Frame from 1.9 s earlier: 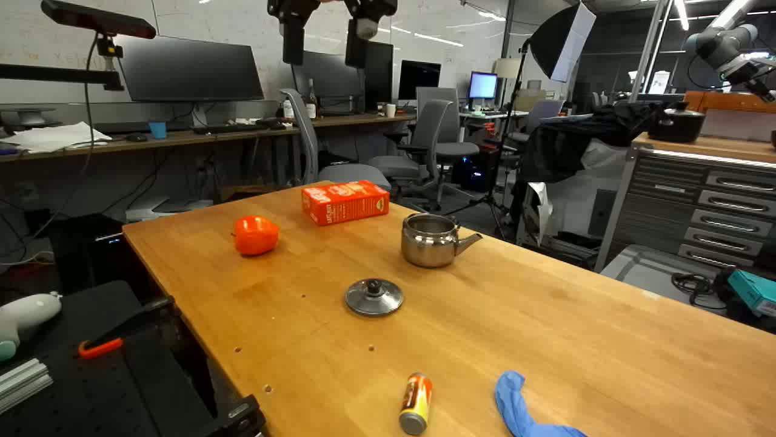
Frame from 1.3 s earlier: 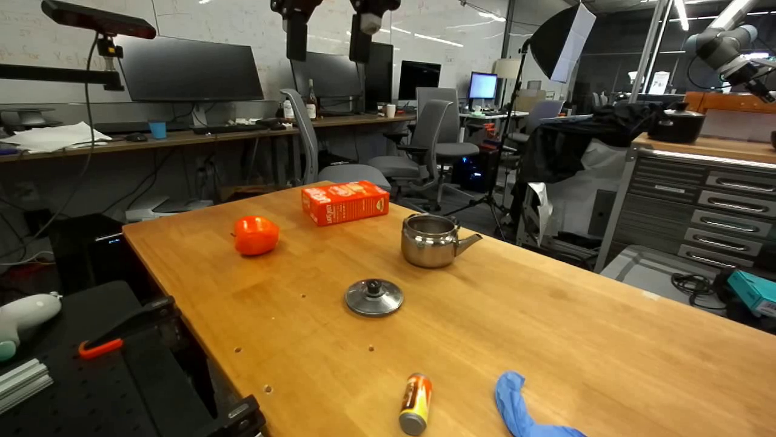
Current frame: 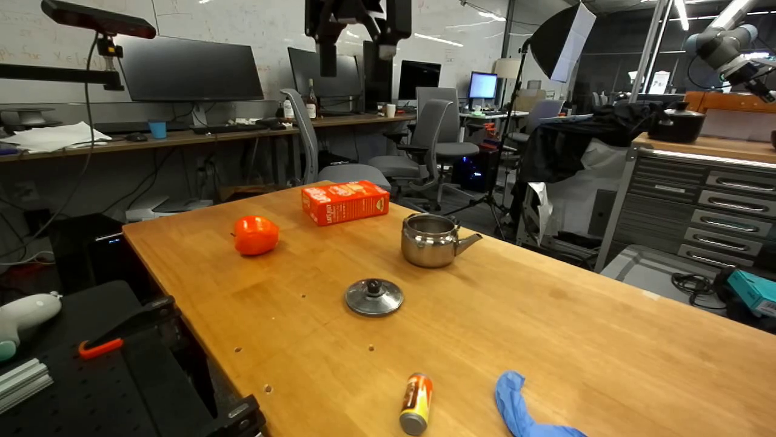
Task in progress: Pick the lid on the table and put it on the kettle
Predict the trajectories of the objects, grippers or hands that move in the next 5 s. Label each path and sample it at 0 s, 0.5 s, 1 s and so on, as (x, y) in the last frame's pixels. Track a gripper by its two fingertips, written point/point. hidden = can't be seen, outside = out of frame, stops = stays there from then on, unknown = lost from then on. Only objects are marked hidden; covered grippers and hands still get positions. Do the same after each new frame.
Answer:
round steel lid: (373, 296) (373, 296) (373, 296) (373, 296) (373, 296) (373, 296) (373, 296) (375, 297) (380, 300) (386, 294) (395, 277)
gripper: (380, 82)/(331, 77) (400, 126)/(355, 118) (406, 165)/(362, 154) (400, 203)/(356, 189) (400, 236)/(357, 220) (401, 258)/(358, 242) (402, 276)/(358, 261) (398, 285)/(366, 275) (391, 288)/(378, 284) (392, 287)/(379, 284) (406, 266)/(393, 262)

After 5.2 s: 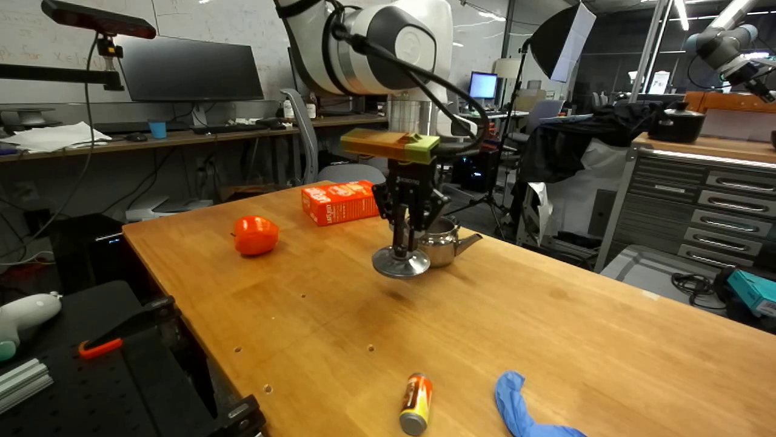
round steel lid: (400, 261) (408, 220) (416, 193) (422, 198) (429, 205) (433, 220) (430, 221) (422, 222) (416, 226) (410, 229) (411, 230)
steel kettle: (433, 240) (433, 240) (433, 240) (433, 240) (433, 240) (433, 240) (432, 240) (424, 239) (418, 244) (413, 249) (414, 250)
gripper: (412, 251)/(399, 247) (421, 208)/(408, 204) (428, 183)/(416, 180) (433, 191)/(422, 187) (439, 198)/(430, 194) (444, 212)/(434, 208) (441, 213)/(431, 209) (431, 214)/(422, 210) (421, 217)/(411, 214) (421, 222)/(412, 218) (424, 225)/(414, 221)

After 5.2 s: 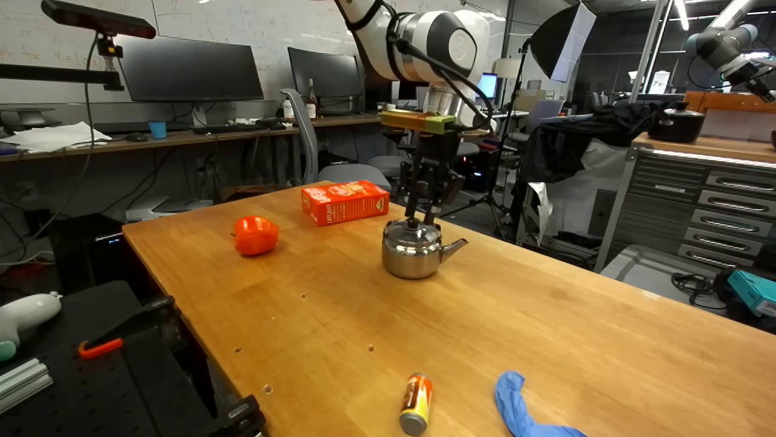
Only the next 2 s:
gripper: (428, 225)/(411, 218) (447, 194)/(412, 183) (450, 148)/(412, 140) (437, 123)/(394, 118) (423, 112)/(376, 107)

